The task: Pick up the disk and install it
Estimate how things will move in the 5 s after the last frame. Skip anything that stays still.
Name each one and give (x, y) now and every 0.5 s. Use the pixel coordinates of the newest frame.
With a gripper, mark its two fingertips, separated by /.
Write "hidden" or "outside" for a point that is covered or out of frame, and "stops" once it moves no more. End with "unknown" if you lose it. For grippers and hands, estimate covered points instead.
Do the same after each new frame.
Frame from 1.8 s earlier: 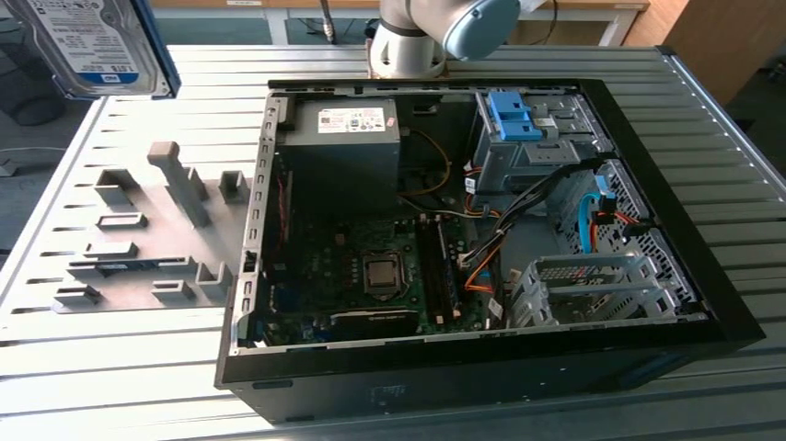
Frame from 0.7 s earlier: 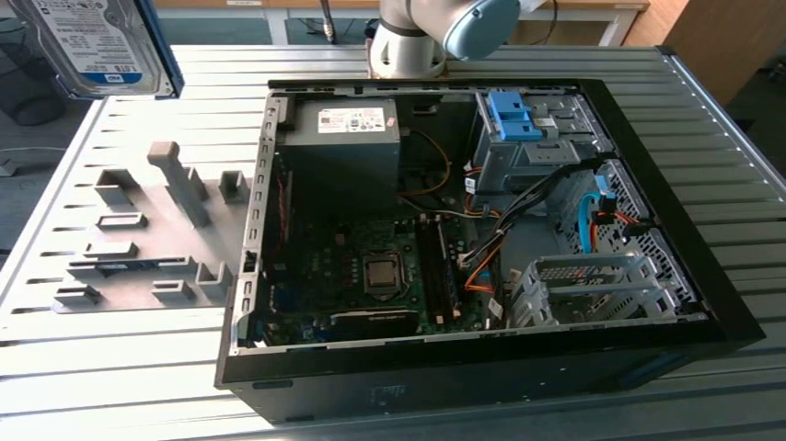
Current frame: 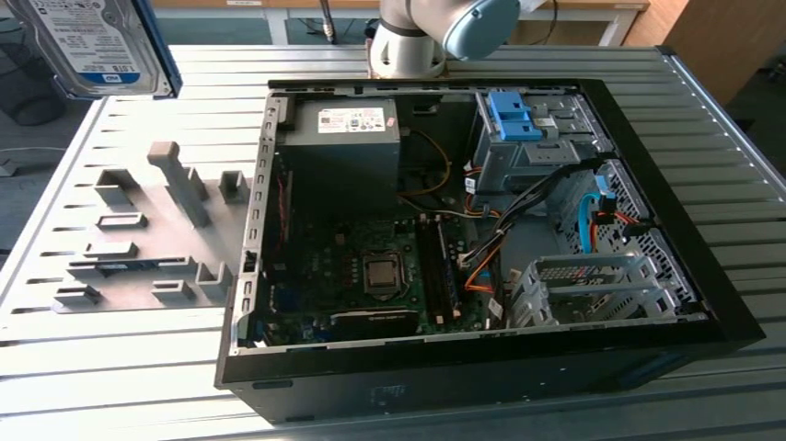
hard disk in blue caddy: (81, 15) (86, 15) (99, 15) (109, 16) (110, 21) (106, 29) (117, 32) (131, 33) (146, 34) (161, 36) (180, 36)
gripper: outside outside outside outside outside outside/(50, 4) outside/(50, 9) outside/(64, 11) outside/(89, 12) outside/(111, 12) outside/(132, 12)

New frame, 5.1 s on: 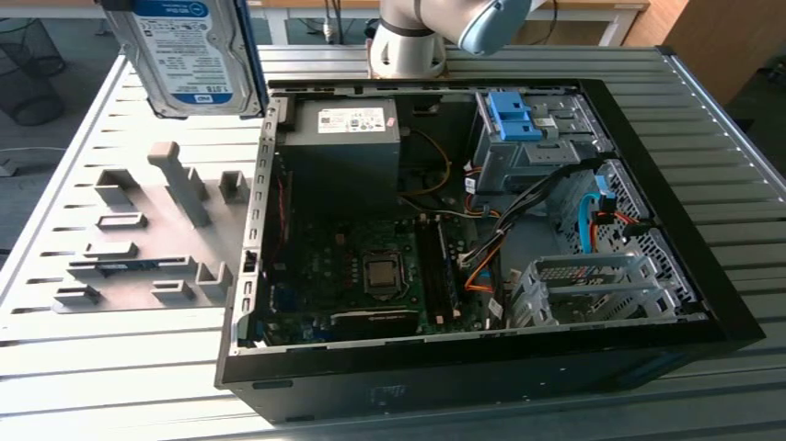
hard disk in blue caddy: (183, 36) (197, 36) (215, 35) (238, 34) (262, 34) (279, 33) (280, 33) (280, 33) (280, 33) (279, 38) (279, 43)
gripper: outside/(136, 12) outside/(149, 12) outside/(170, 12) outside/(197, 12) outside/(224, 12) outside/(241, 12) outside/(242, 12) outside/(242, 12) outside/(242, 12) outside/(241, 16) (245, 5)/(240, 22)

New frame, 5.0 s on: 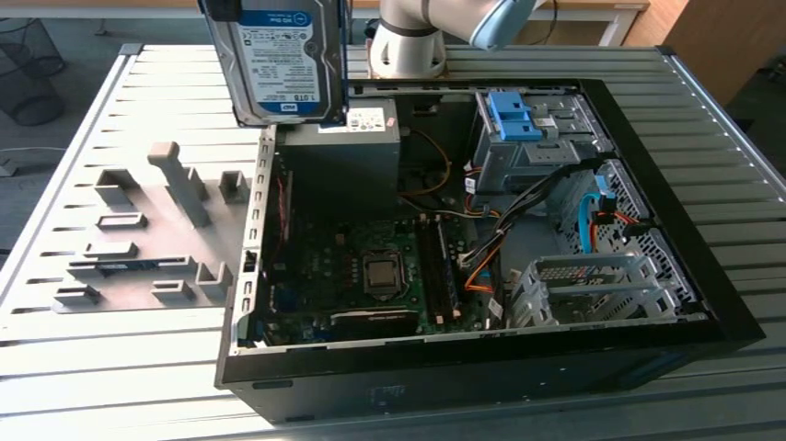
hard disk in blue caddy: (279, 43) (295, 44) (316, 44) (335, 44) (337, 44) (340, 50) (343, 59) (346, 68) (357, 75) (380, 78) (402, 80)
gripper: (245, 5)/(240, 22) (257, 6)/(252, 23) (281, 6)/(277, 23) (304, 6)/(301, 23) (307, 6)/(305, 22) (308, 7)/(305, 24) (308, 16)/(306, 35) (308, 30)/(306, 49) (320, 35)/(318, 55) (344, 38)/(344, 58) (372, 40)/(373, 60)

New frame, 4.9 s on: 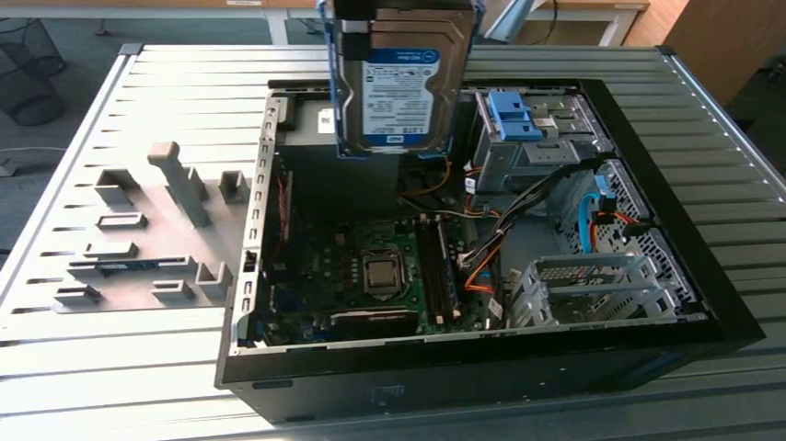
hard disk in blue caddy: (398, 80) (420, 82) (434, 84) (434, 86) (435, 87) (436, 89) (437, 94) (439, 102) (440, 110) (442, 118) (447, 124)
gripper: (366, 40)/(367, 60) (392, 43)/(394, 63) (401, 48)/(403, 69) (401, 49)/(403, 69) (401, 49)/(404, 70) (401, 51)/(404, 71) (401, 51)/(404, 71) (402, 53)/(404, 74) (403, 62)/(406, 84) (406, 74)/(409, 97) (408, 88)/(411, 112)

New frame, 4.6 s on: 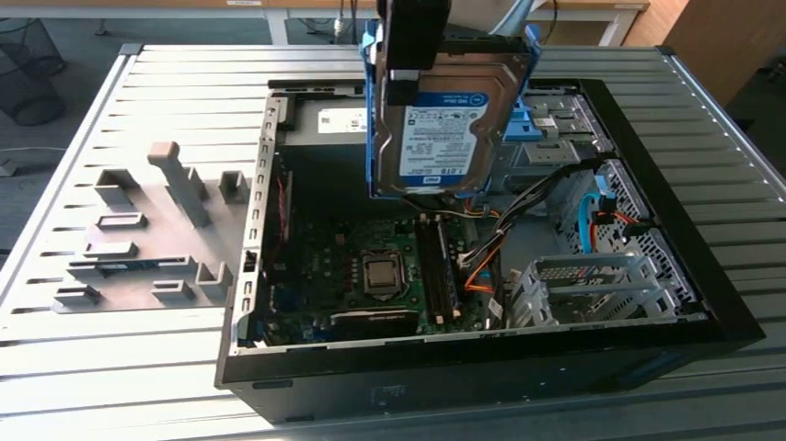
hard disk in blue caddy: (442, 120) (448, 125) (453, 130) (459, 136) (465, 140) (472, 153) (481, 164) (496, 171) (508, 179) (520, 187) (532, 196)
gripper: (406, 77)/(409, 100) (408, 90)/(411, 115) (409, 94)/(412, 119) (411, 95)/(414, 120) (429, 98)/(433, 123) (431, 107)/(436, 133) (435, 122)/(440, 150) (446, 130)/(452, 158) (476, 130)/(483, 158) (486, 134)/(495, 163) (492, 150)/(501, 181)

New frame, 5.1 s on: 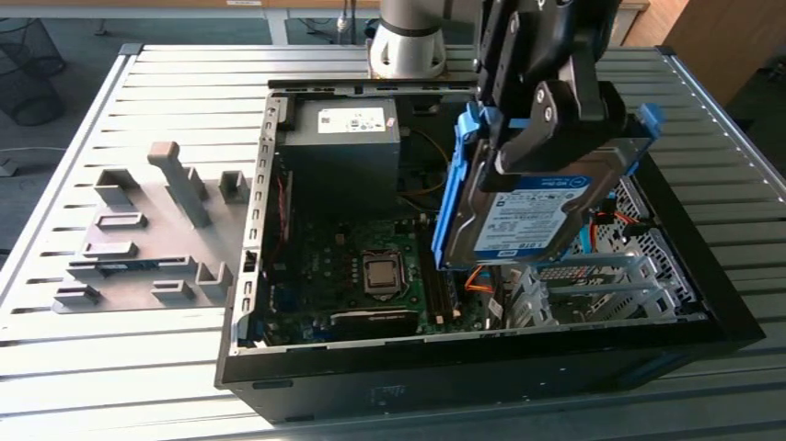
hard disk in blue caddy: (534, 197) (552, 198) (570, 198) (588, 199) (605, 200) (612, 200) (619, 200) (629, 202) (638, 204) (648, 207) (655, 209)
gripper: (494, 152)/(503, 182) (514, 153)/(524, 184) (540, 153)/(551, 184) (559, 154)/(572, 185) (572, 155)/(585, 185) (572, 156)/(586, 186) (581, 156)/(595, 186) (601, 157)/(616, 187) (610, 160)/(626, 189) (613, 165)/(629, 195) (620, 168)/(635, 198)

